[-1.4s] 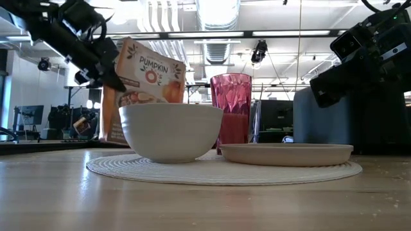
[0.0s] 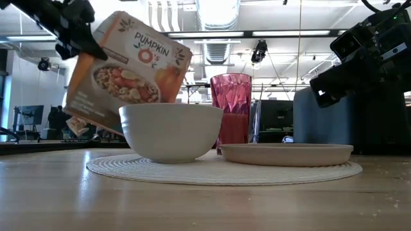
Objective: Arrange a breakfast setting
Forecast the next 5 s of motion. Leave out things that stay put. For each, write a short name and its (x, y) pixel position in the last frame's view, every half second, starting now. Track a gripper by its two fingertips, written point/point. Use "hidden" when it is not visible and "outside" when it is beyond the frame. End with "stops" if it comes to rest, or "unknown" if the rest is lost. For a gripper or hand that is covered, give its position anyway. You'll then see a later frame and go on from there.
orange Pumpkin O's cereal bag: (127, 77) (109, 75) (90, 73) (75, 71) (68, 65) (64, 59) (59, 46) (66, 37) (85, 27) (108, 23) (124, 27)
robot's left gripper: (106, 61)/(107, 60) (85, 35)/(85, 35) (62, 24)/(62, 24) (54, 34)/(54, 33) (45, 20)/(45, 20) (52, 17)/(52, 17) outside outside outside outside outside

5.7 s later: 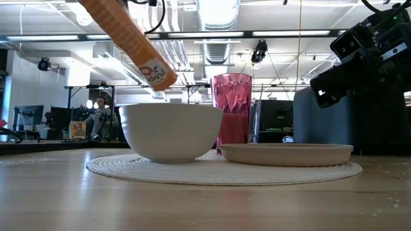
orange Pumpkin O's cereal bag: (125, 27) (108, 28) (115, 26) (126, 19) (131, 11) (132, 18) (134, 23) (134, 22) (135, 22) (134, 23) (136, 26)

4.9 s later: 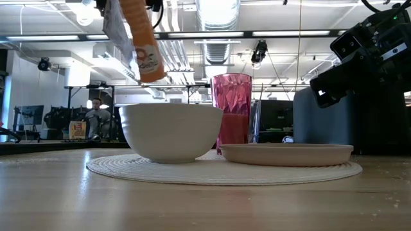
orange Pumpkin O's cereal bag: (132, 24) (143, 29) (143, 30) (143, 28) (144, 27) stops

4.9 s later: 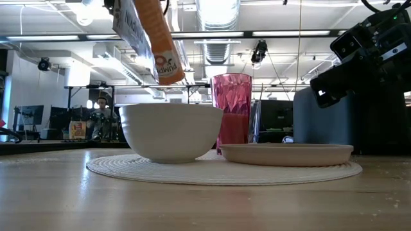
orange Pumpkin O's cereal bag: (146, 26) (144, 23) (144, 24) (143, 26) (140, 25) (139, 25) (140, 26) (142, 27) (144, 28) (145, 25) (148, 17)

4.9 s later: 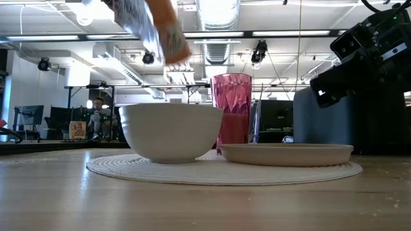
orange Pumpkin O's cereal bag: (148, 17) (148, 17) (116, 18) (114, 19) (133, 31) (138, 42) (135, 47) (132, 55) (128, 70) (110, 86) (103, 98)
robot's left gripper: outside outside outside outside outside (121, 5)/(121, 5) (118, 10)/(118, 10) (121, 20)/(121, 20) (122, 47)/(122, 47) (106, 62)/(106, 62) (97, 80)/(97, 80)

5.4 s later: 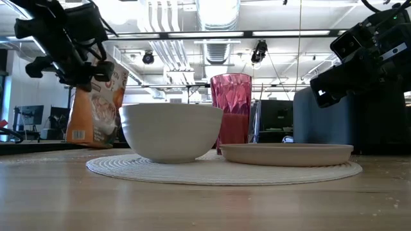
orange Pumpkin O's cereal bag: (98, 100) (94, 100) (94, 99) (96, 100) (92, 99) stops
robot's left gripper: (89, 89)/(89, 89) (83, 91)/(83, 91) (83, 97)/(85, 97) (78, 104)/(88, 104) (67, 113)/(81, 111) (65, 117)/(79, 114) (112, 84)/(118, 74) (130, 48)/(129, 33) (137, 37)/(135, 21) (137, 30)/(134, 13) (140, 24)/(135, 7)
robot's right gripper: (319, 79)/(313, 83) (319, 79)/(313, 83) (319, 79)/(313, 83) (319, 79)/(313, 83) (319, 79)/(313, 83) (319, 79)/(313, 83) (319, 79)/(313, 83) (319, 79)/(313, 83) (318, 82)/(312, 86) (317, 83)/(312, 87) (310, 80)/(306, 85)

